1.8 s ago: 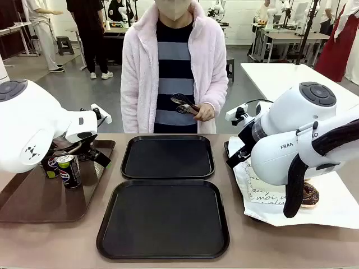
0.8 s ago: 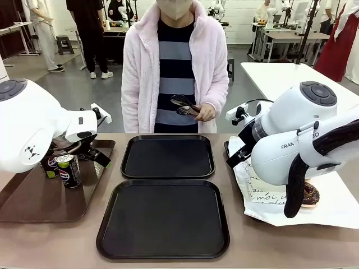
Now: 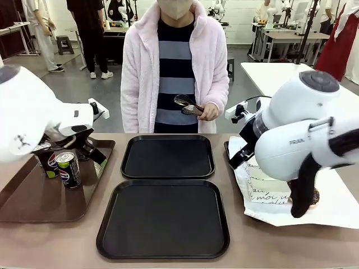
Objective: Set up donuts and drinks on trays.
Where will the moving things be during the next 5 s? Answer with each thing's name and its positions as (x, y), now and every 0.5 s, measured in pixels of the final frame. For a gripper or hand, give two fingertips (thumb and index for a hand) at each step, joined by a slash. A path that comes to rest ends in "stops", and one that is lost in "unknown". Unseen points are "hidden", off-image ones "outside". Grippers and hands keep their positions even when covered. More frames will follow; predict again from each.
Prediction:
metal tongs: (192, 107) (192, 108) (192, 108) (192, 108) (192, 109) (192, 109) (200, 114) (249, 121) (298, 129) (300, 128) (283, 122)
red frosted donut: hidden hidden (287, 151) (287, 151) (287, 151) (287, 151) (287, 151) (287, 151) (287, 151) (284, 149) (282, 131)
hand on the left: outside outside outside outside outside outside outside outside outside (144, 129)/(140, 132) (189, 127)/(186, 131)
hand on the right: (199, 107)/(197, 118) (199, 107)/(197, 118) (199, 108)/(197, 119) (199, 108)/(197, 119) (199, 108)/(197, 119) (199, 108)/(198, 119) (209, 114)/(208, 124) (250, 119)/(256, 127) (291, 123)/(304, 130) (296, 124)/(307, 130) (278, 121)/(286, 121)
robot's left gripper: (104, 164)/(86, 151) (70, 176)/(58, 158) (57, 180)/(44, 161) (58, 163)/(44, 156) (28, 135)/(28, 147) outside outside outside outside outside (1, 128)/outside
robot's right gripper: (251, 153)/(232, 166) (281, 175)/(260, 194) (298, 182)/(276, 202) (303, 161)/(283, 163) (348, 156)/outside outside outside stops

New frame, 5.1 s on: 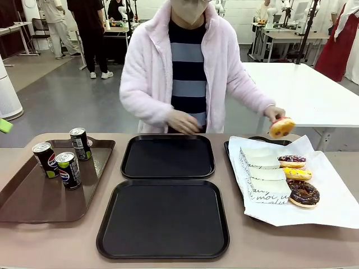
black Pepsi can: (68, 170) (68, 170) (68, 170) (68, 170) (68, 170) (68, 170) (68, 170) (67, 171) (67, 171) (68, 166) (71, 159)
metal tongs: (279, 121) (249, 117) (220, 113) (196, 117) (206, 111) (213, 109) (196, 114) (197, 116) (253, 126) (284, 133) (299, 139)
red frosted donut: (282, 127) (245, 118) (209, 109) (174, 127) (187, 146) (194, 159) stops
white printed paper box: (258, 155) (220, 145) (181, 136) (172, 137) (187, 153) (195, 163) stops
hand on the left: (200, 126)/(198, 131) (185, 125)/(186, 133) (171, 124)/(173, 134) (161, 123)/(163, 135) (175, 143)/(175, 152) (175, 144)/(172, 150) (132, 124)/(134, 128) (134, 122)/(134, 126) (141, 121)/(142, 125) (149, 119)/(149, 123) (156, 116)/(155, 120)
hand on the right: (273, 121)/(281, 119) (250, 115)/(254, 119) (227, 110)/(227, 119) (205, 114)/(203, 121) (209, 111)/(206, 118) (212, 110)/(207, 118) (199, 114)/(192, 124) (200, 115)/(192, 124) (245, 122)/(251, 127) (275, 127)/(287, 131) (293, 132)/(306, 136)
robot's left gripper: (8, 129)/outside (48, 141)/(21, 134) (71, 151)/(43, 143) (71, 155)/(44, 149) (70, 153)/(43, 148) (78, 157)/(49, 155) (80, 161)/(51, 160) (78, 164)/(49, 165) (72, 169)/(60, 169) (67, 172)/(64, 172) (83, 162)/(65, 162)

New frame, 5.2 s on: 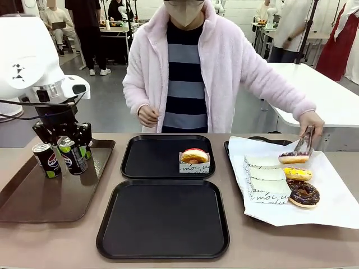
black Pepsi can: (72, 156) (76, 154) (105, 148) (107, 154) (87, 164) (67, 165) (81, 164) (111, 156) (134, 152) (143, 151) (142, 152)
metal tongs: (305, 142) (283, 120) (267, 112) (242, 107) (206, 104) (193, 110) (210, 100) (212, 101) (204, 99) (201, 98) (211, 105)
chocolate sprinkle donut: (294, 158) (289, 123) (272, 111) (239, 104) (190, 100) (165, 114) (181, 131) (191, 139) (192, 141) stops
white printed paper box: (262, 165) (262, 165) (259, 159) (222, 143) (164, 123) (165, 124) (181, 136) (191, 144) (192, 146) stops
hand on the left: (159, 114)/(158, 119) (231, 132)/(229, 137) (246, 151)/(249, 155) (211, 136)/(213, 143) (154, 113)/(154, 123) (153, 113)/(154, 121) (169, 128)/(171, 135) outside outside outside outside
hand on the right: (301, 134)/(314, 138) (277, 119)/(287, 118) (261, 112)/(268, 114) (243, 106)/(245, 112) (218, 102)/(215, 111) (200, 104)/(196, 112) (215, 103)/(213, 113) (214, 103)/(212, 113) (205, 102)/(204, 112) (203, 102)/(201, 112) (212, 105)/(214, 115)
robot's left gripper: (83, 155)/(65, 155) (85, 154)/(67, 153) (115, 145)/(98, 143) (143, 149)/(127, 146) (100, 165)/(83, 159) (77, 166)/(60, 160) (92, 165)/(75, 159) (136, 156)/(121, 151) (151, 149)/(137, 145) (153, 151)/(134, 147) (156, 148)/(134, 143)

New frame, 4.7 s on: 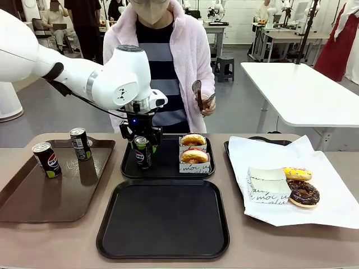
metal tongs: (201, 98) (217, 110) (274, 139) (298, 151) (275, 137) (255, 125) (254, 122) (252, 118) (233, 111) (211, 102) (200, 102)
yellow frosted donut: (296, 174) (296, 174) (297, 174) (290, 166) (274, 145) (261, 127) (260, 120) (260, 114) (231, 104) (196, 94) (179, 99)
white printed paper box: (266, 178) (266, 178) (266, 178) (266, 178) (264, 178) (262, 178) (261, 176) (260, 175) (223, 149) (177, 118) (167, 115)
hand on the left: outside outside outside outside outside (148, 135)/(145, 138) (192, 148)/(193, 151) (237, 161)/(240, 165) (210, 140)/(212, 147) (166, 112)/(166, 122) (157, 106)/(156, 116)
hand on the right: (203, 101)/(202, 112) (219, 108)/(222, 117) (269, 132)/(280, 139) (290, 143)/(305, 147) (268, 132)/(280, 133) (250, 122)/(259, 122) (247, 120)/(254, 122) (244, 118)/(250, 121) (231, 110)/(234, 116) (216, 101)/(215, 110) (207, 99)/(205, 107)
robot's left gripper: (153, 151)/(136, 148) (155, 147)/(132, 142) (147, 147)/(123, 141) (135, 147)/(108, 140) (136, 147)/(110, 140) (72, 127)/(43, 124) (64, 129)/(34, 126) (62, 127)/(33, 125) (59, 131)/(32, 129) (55, 139)/(29, 138) (58, 146)/(32, 145)

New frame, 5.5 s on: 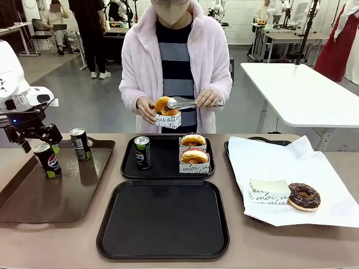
black Pepsi can: (47, 160) (47, 160) (47, 160) (47, 161) (32, 154) (23, 149) (38, 151) (53, 154) (93, 164) (117, 166) (77, 194)
metal tongs: (193, 104) (211, 101) (223, 105) (224, 107) (212, 107) (205, 108) (213, 109) (222, 110) (237, 110) (238, 112) (260, 133)
yellow frosted donut: (167, 108) (167, 101) (192, 181) (195, 217) (194, 225) stops
white printed paper box: (167, 119) (169, 111) (190, 194) (195, 225) (194, 229) stops
white printed paper box: (269, 192) (269, 192) (269, 192) (269, 192) (269, 192) (269, 192) (269, 192) (269, 192) (269, 192) (245, 181) (159, 111)
hand on the left: (155, 105)/(155, 116) (154, 100)/(155, 108) (176, 177)/(176, 188) (174, 177)/(172, 187) (150, 141)/(149, 149) (134, 114)/(136, 119) (148, 109)/(147, 115) (162, 104)/(158, 110) (255, 187)/(262, 190) (235, 175)/(234, 184) (148, 107)/(149, 113)
hand on the right: (199, 99)/(197, 106) (212, 103)/(207, 113) (221, 105)/(219, 116) (222, 107)/(220, 117) (211, 108)/(208, 119) (204, 109)/(201, 120) (211, 110)/(209, 120) (218, 111)/(217, 120) (232, 106)/(228, 117) (232, 108)/(229, 118) (248, 123)/(258, 130)
robot's left gripper: (55, 152)/(30, 151) (57, 156)/(32, 155) (55, 159)/(41, 159) (56, 159)/(40, 159) (48, 153)/(32, 153) (22, 146)/(2, 146) (26, 148)/(6, 148) (67, 155)/(48, 151) (104, 166)/(88, 158) (126, 170)/(111, 160) (87, 198)/(76, 185)

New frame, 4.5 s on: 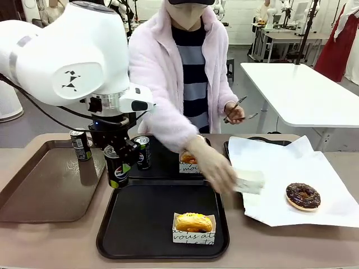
black Pepsi can: (117, 166) (77, 194) (56, 203) (89, 181) (111, 174) (121, 174) (131, 174) (94, 188) (106, 184) (118, 180) (132, 181)
metal tongs: (238, 112) (260, 133) (292, 160) (292, 164) (216, 82) (217, 83) (219, 83) (241, 78) (224, 85) (208, 92) (203, 94)
chocolate sprinkle donut: (303, 197) (303, 197) (303, 197) (296, 186) (191, 82) (185, 97) (180, 112) (194, 189) stops
white printed paper box: (245, 181) (159, 111) (156, 100) (160, 103) (170, 106) (177, 113) (184, 120) (193, 195) stops
hand on the left: (235, 175)/(234, 184) (148, 107)/(149, 113) (148, 100)/(150, 108) (151, 103)/(153, 109) (159, 103)/(163, 109) (164, 107)/(168, 116) (168, 111)/(173, 123) (183, 182)/(182, 197) outside outside outside
hand on the right: (232, 108)/(229, 118) (248, 123)/(258, 130) (279, 149)/(291, 152) (278, 154)/(288, 158) (229, 87)/(227, 94) (230, 88)/(227, 96) (230, 90)/(227, 97) (241, 89)/(242, 95) (225, 94)/(224, 101) (209, 100)/(206, 107) (204, 101)/(201, 109)
robot's left gripper: (126, 170)/(111, 160) (87, 198)/(76, 185) (64, 208)/(55, 193) (94, 187)/(84, 174) (119, 178)/(107, 167) (121, 180)/(109, 169) (140, 176)/(127, 170) (97, 191)/(88, 180) (69, 195)/(61, 183) (116, 182)/(104, 173) (144, 181)/(130, 176)

